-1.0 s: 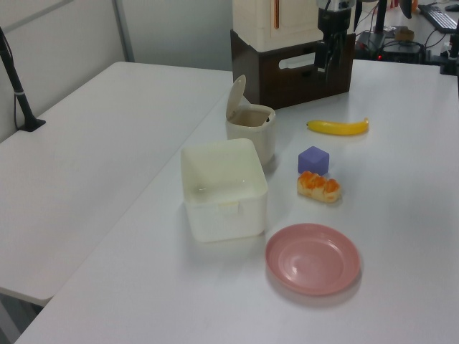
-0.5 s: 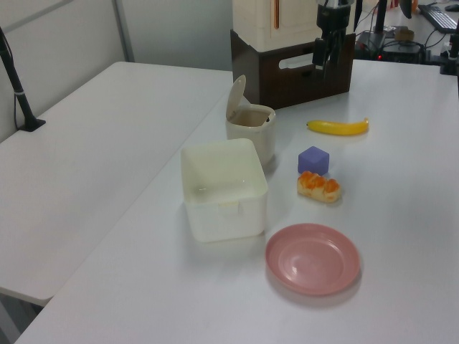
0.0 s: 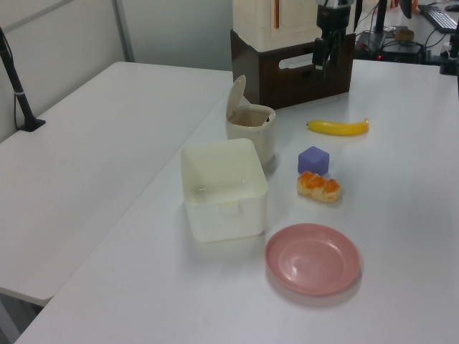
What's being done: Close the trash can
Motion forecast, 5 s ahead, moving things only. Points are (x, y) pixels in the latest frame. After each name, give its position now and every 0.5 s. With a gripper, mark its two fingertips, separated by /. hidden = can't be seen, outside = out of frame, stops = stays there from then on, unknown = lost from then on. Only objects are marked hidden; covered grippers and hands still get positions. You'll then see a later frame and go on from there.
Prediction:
beige trash can lid: (236, 97) (236, 97) (236, 97) (236, 97) (236, 97) (237, 97) (246, 105) (251, 115) stops
gripper: (333, 64)/(320, 77) (332, 66)/(320, 77) (312, 68)/(309, 70) (268, 51)/(265, 53) (236, 50)/(234, 51) (233, 73)/(230, 74) (250, 100)/(248, 102) (259, 114)/(258, 116) (271, 99)/(269, 102) (323, 68)/(312, 80) (331, 58)/(319, 70)

